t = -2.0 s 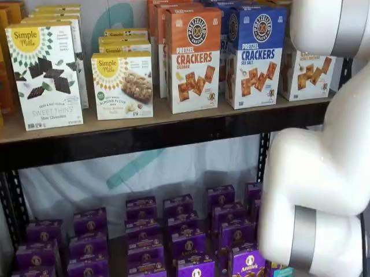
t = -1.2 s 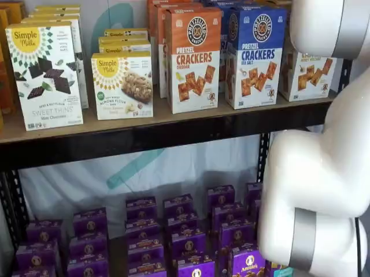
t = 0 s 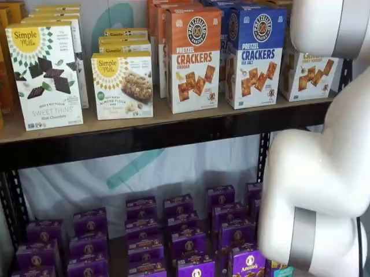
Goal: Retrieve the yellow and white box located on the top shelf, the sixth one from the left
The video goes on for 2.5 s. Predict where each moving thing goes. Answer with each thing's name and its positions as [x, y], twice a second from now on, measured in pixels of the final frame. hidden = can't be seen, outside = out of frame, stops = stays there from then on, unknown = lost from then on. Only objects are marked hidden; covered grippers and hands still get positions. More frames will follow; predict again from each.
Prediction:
yellow and white pretzel cracker box: [312, 52] [313, 50] [318, 53] [324, 61] [327, 76] [316, 84]

